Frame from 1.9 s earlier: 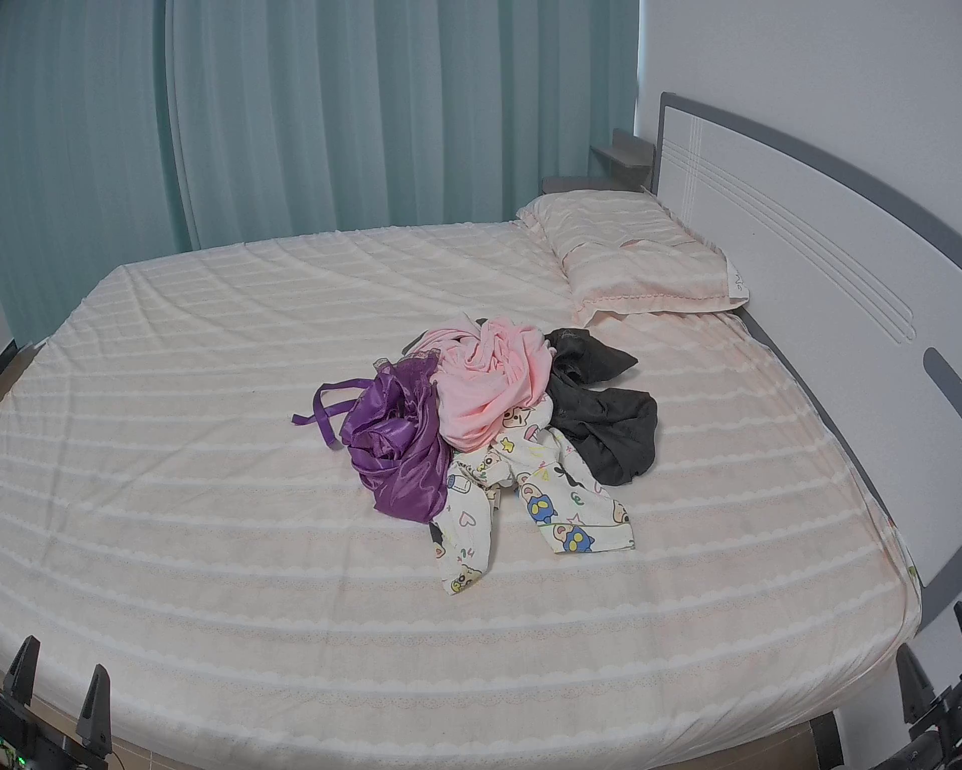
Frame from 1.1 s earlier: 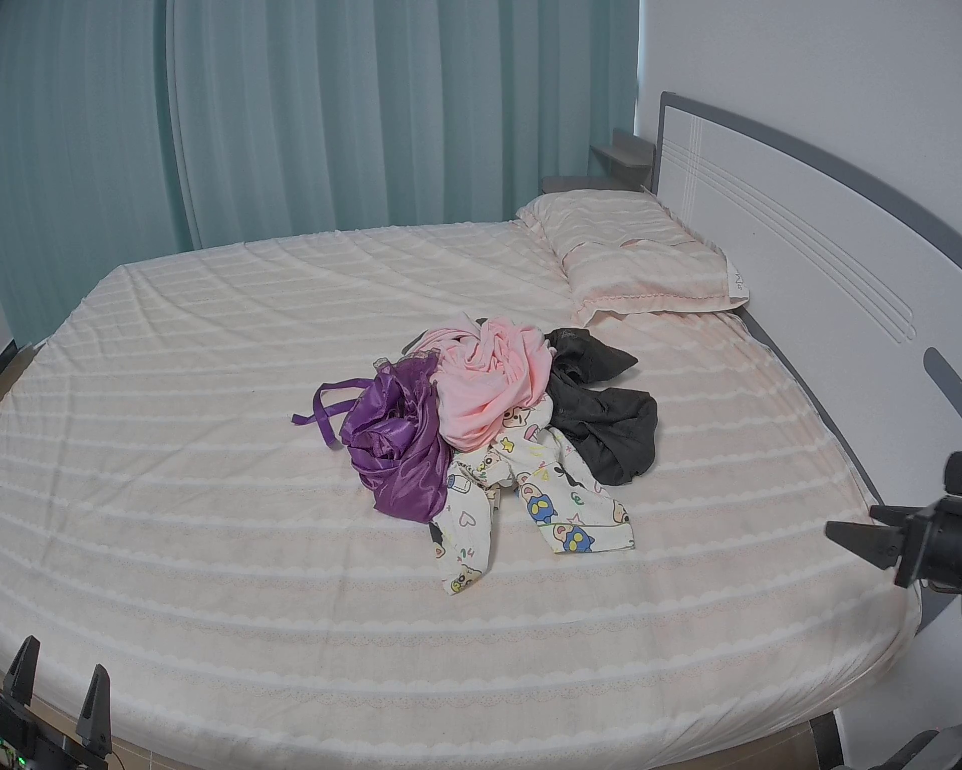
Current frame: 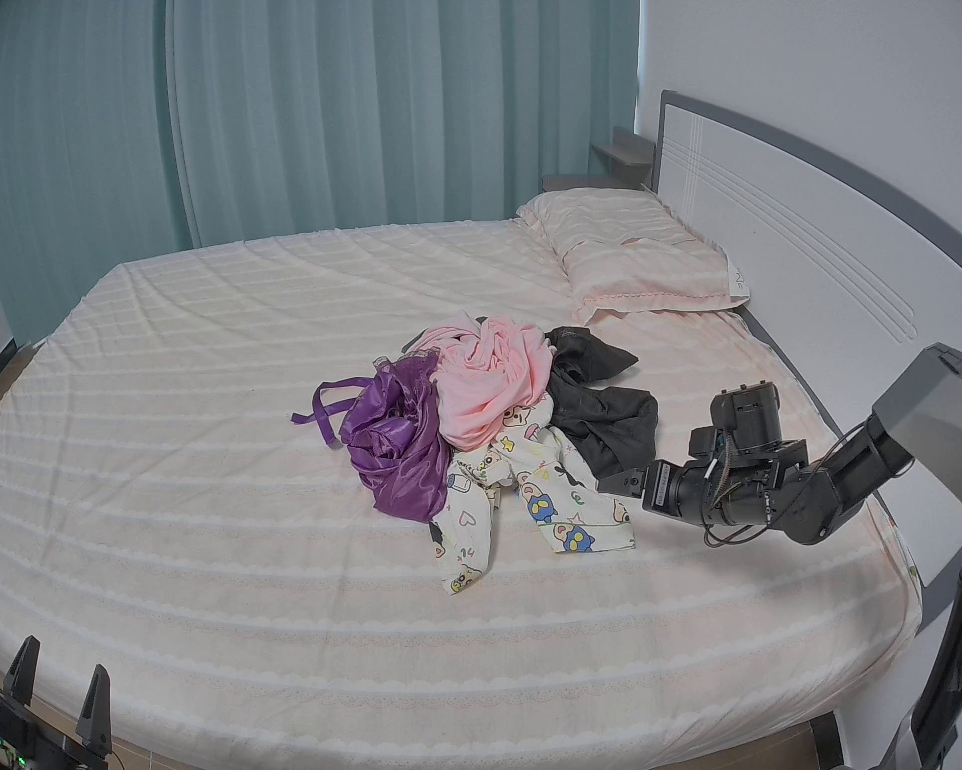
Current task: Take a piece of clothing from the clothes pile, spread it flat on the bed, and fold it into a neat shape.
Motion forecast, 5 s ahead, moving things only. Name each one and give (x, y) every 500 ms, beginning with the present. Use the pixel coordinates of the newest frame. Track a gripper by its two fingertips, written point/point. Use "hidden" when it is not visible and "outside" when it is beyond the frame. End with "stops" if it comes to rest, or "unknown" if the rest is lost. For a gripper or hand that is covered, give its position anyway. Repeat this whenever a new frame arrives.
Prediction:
white cartoon-print pajama shirt: (511, 469) (511, 469) (511, 469) (511, 469) (511, 470) (509, 471) (519, 483) (541, 507) (551, 518) (554, 517) (561, 513)
robot's left gripper: (36, 639)/(101, 667) (36, 639)/(101, 667) (36, 639)/(101, 667) (36, 639)/(101, 667) (36, 639)/(101, 667) (36, 639)/(101, 667) (36, 639)/(101, 667) (36, 639)/(101, 667) (5, 592)/(66, 627) (149, 591)/(222, 660) (301, 588)/(380, 638)
robot's right gripper: (602, 485)/(658, 504) (571, 516)/(628, 529) (553, 522)/(612, 533) (590, 502)/(646, 514) (547, 518)/(606, 528) (568, 527)/(573, 528) (594, 548)/(599, 549) (643, 615)/(647, 615) (684, 615)/(686, 615) (708, 569)/(708, 569) (725, 546)/(725, 547)

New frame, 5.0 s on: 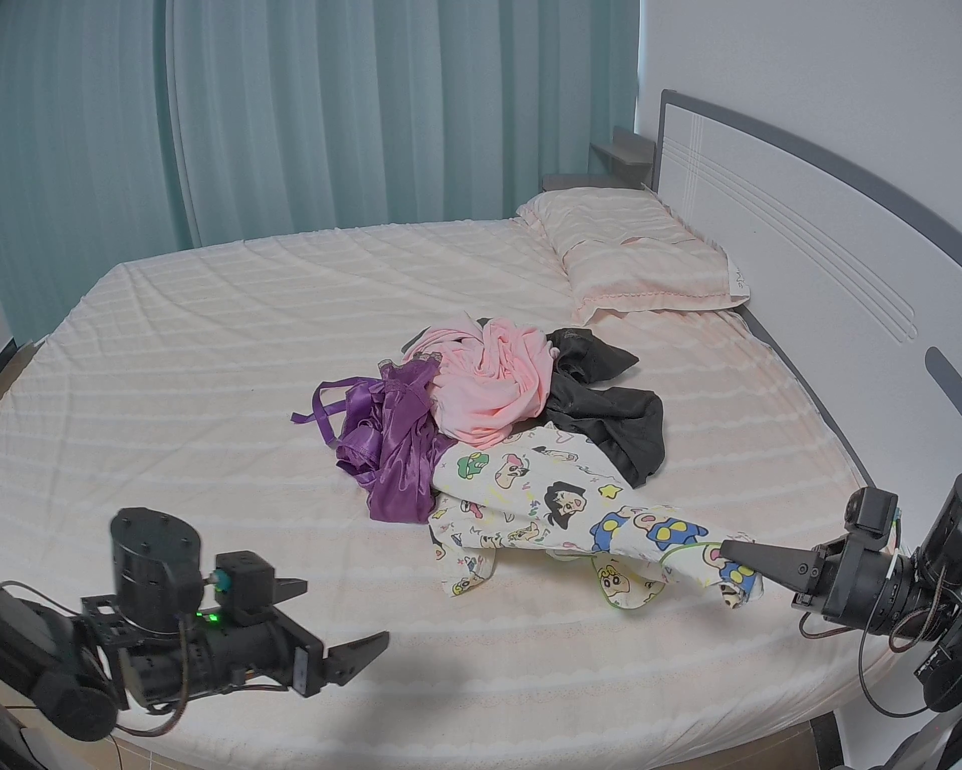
white cartoon-print pajama shirt: (561, 513) (580, 499) (586, 496) (585, 499) (583, 501) (580, 510) (559, 457) (522, 414) (534, 493) (540, 544) (531, 529)
robot's left gripper: (301, 588)/(380, 638) (385, 584)/(466, 611) (425, 568)/(502, 585) (442, 548)/(513, 557) (467, 551)/(472, 551) (413, 532)/(419, 532) (317, 408)/(323, 406) (236, 319)/(242, 315) (279, 443)/(285, 441) (294, 503)/(300, 501) (294, 507)/(300, 505)
robot's right gripper: (725, 546)/(725, 547) (768, 482)/(767, 483) (788, 454)/(786, 456) (787, 461)/(785, 463) (783, 466)/(781, 467) (773, 468)/(772, 470) (784, 364)/(783, 367) (801, 302)/(800, 306) (711, 421)/(713, 425) (699, 428)/(700, 432) (690, 432)/(691, 436)

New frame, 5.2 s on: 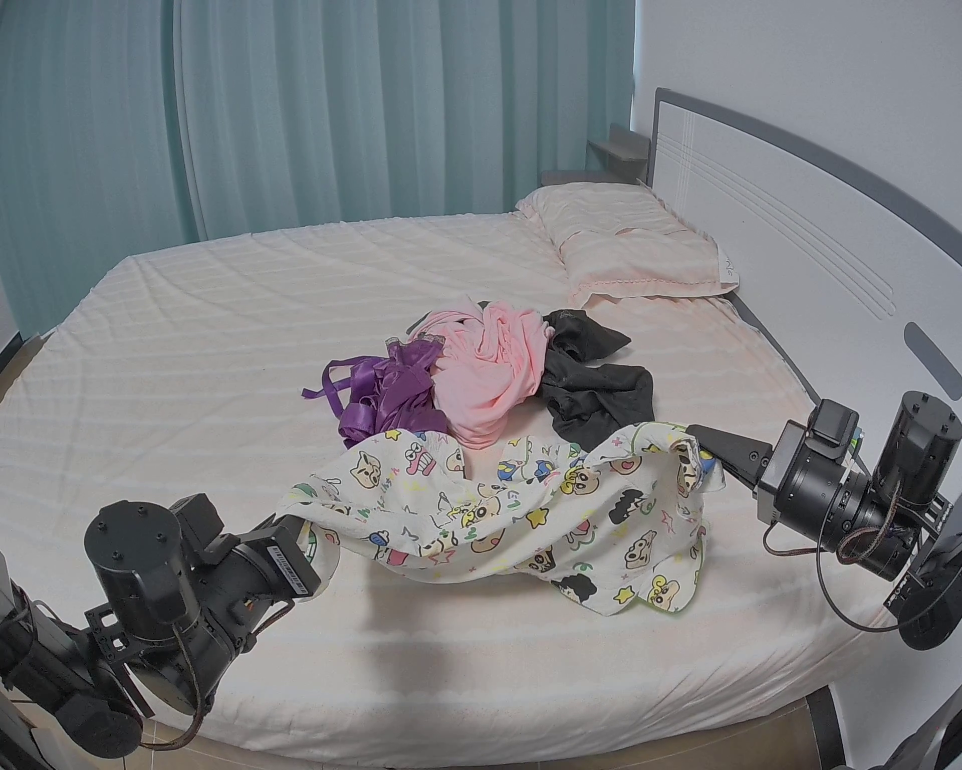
white cartoon-print pajama shirt: (526, 517) (511, 505) (524, 506) (541, 513) (561, 524) (577, 530) (581, 535) (586, 540) (590, 545) (591, 547) (583, 534)
robot's right gripper: (691, 431)/(692, 435) (691, 431)/(693, 435) (698, 424)/(699, 428) (707, 412)/(708, 416) (708, 411)/(709, 415) (709, 408)/(710, 412) (712, 405)/(713, 409) (715, 402)/(715, 406) (718, 399)/(718, 403) (717, 400)/(718, 404) (732, 398)/(732, 402)

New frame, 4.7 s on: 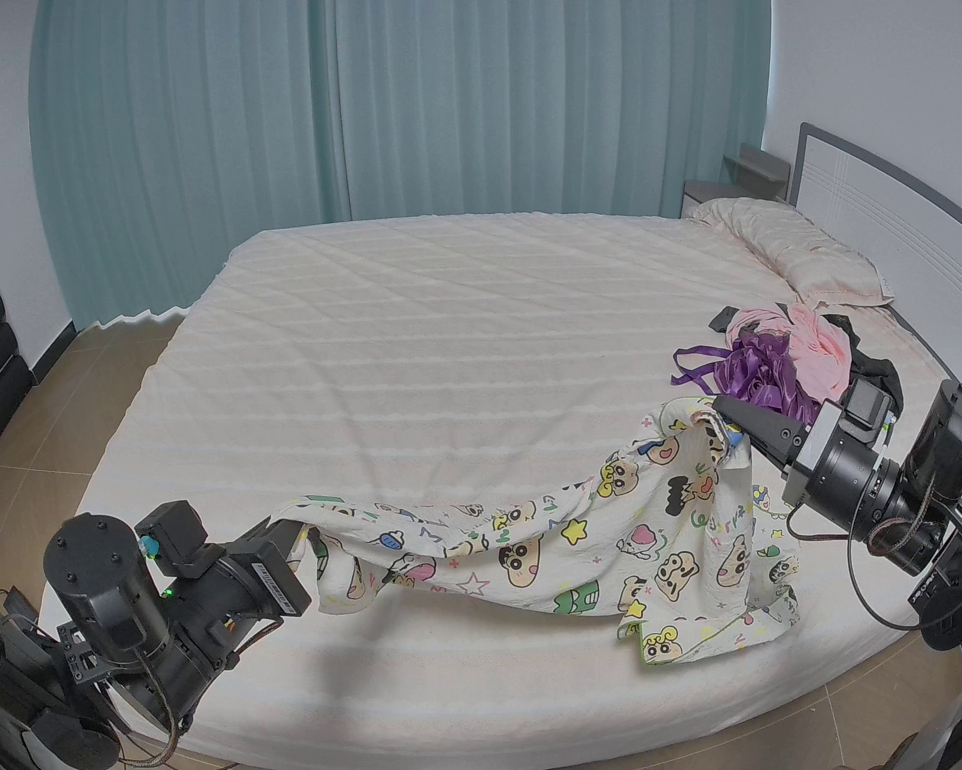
white cartoon-print pajama shirt: (591, 547) (578, 525) (587, 488) (551, 393) (541, 405) (535, 432) (534, 482) (535, 539) (530, 573) (529, 580) (528, 584)
robot's left gripper: (291, 513)/(298, 512) (277, 496)/(283, 495) (227, 452)/(234, 451) (116, 310)/(121, 305) (138, 312)/(144, 308) (234, 331)/(240, 327) (298, 359)/(304, 356) (340, 414)/(346, 412) (320, 421)/(382, 392) (287, 436)/(348, 406) (271, 453)/(333, 421)
robot's right gripper: (719, 402)/(720, 406) (743, 397)/(743, 400) (846, 336)/(842, 339) (960, 139)/(954, 145) (885, 112)/(883, 119) (790, 166)/(791, 172) (740, 219)/(742, 224) (696, 294)/(699, 298) (654, 301)/(691, 342) (680, 329)/(718, 366) (687, 325)/(713, 373)

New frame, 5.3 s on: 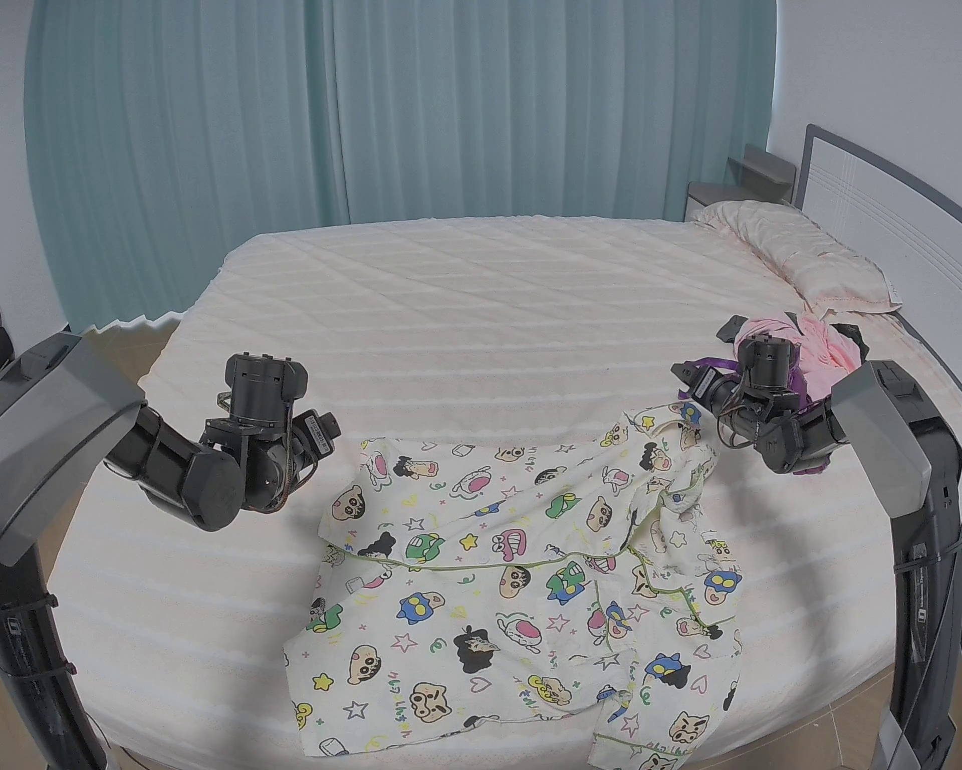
white cartoon-print pajama shirt: (526, 590) (526, 593) (526, 593) (526, 593) (526, 593) (526, 593) (527, 592) (533, 591) (544, 588) stops
robot's left gripper: (266, 457)/(330, 425) (258, 474)/(321, 437) (257, 504)/(317, 459) (281, 562)/(335, 512) (290, 578)/(344, 531) (292, 575)/(345, 525) (292, 575)/(345, 525) (291, 575)/(345, 526) (291, 576)/(345, 527) (294, 582)/(347, 533) (297, 585)/(351, 537)
robot's right gripper: (678, 370)/(719, 401) (699, 352)/(728, 396) (719, 456)/(753, 491) (713, 521)/(743, 541) (709, 535)/(734, 555) (701, 531)/(723, 552) (716, 541)/(718, 542) (768, 527)/(769, 528) (795, 516)/(796, 517) (800, 506)/(808, 519) (784, 479)/(804, 508)

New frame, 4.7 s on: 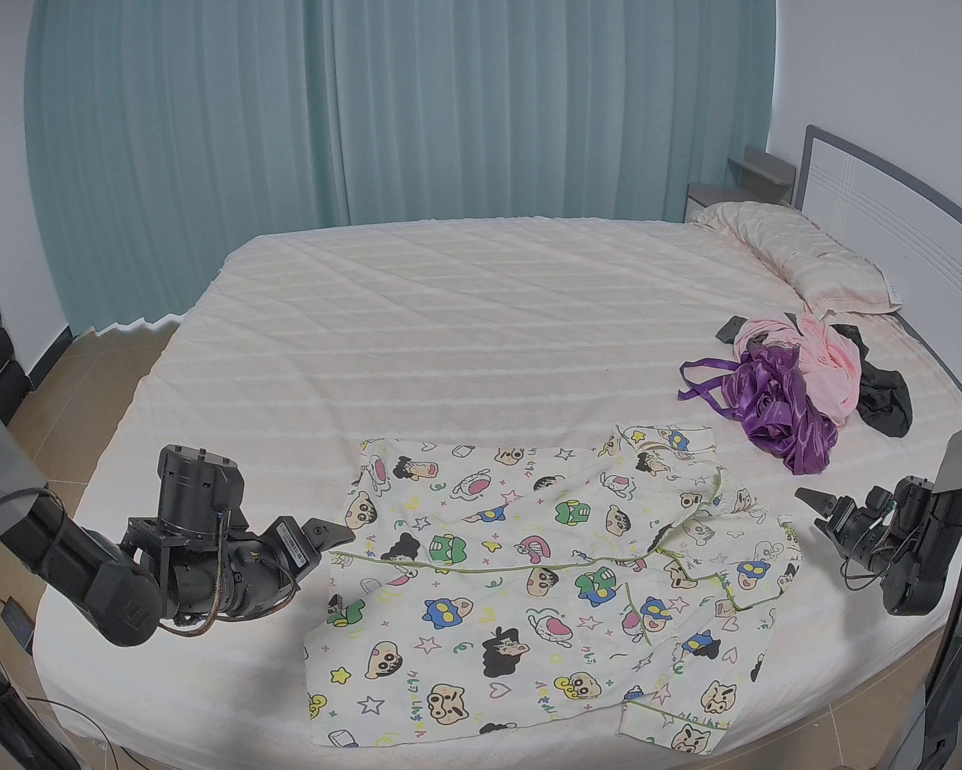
white cartoon-print pajama shirt: (549, 587) (549, 587) (549, 587) (549, 587) (549, 587) (549, 587) (549, 587) (539, 590) (527, 594) (517, 597) (517, 597)
robot's left gripper: (296, 584)/(350, 536) (297, 586)/(351, 538) (301, 590)/(356, 543) (301, 590)/(356, 544) (301, 591)/(357, 544) (304, 593)/(360, 547) (312, 595)/(370, 550) stops
robot's right gripper: (799, 492)/(816, 521) (748, 477)/(774, 503) (685, 467)/(719, 494) (675, 456)/(708, 486) (682, 444)/(713, 479) (680, 418)/(714, 455) (662, 411)/(698, 448) (645, 416)/(683, 453) (619, 415)/(660, 454) (604, 419)/(645, 456) (603, 414)/(644, 450)

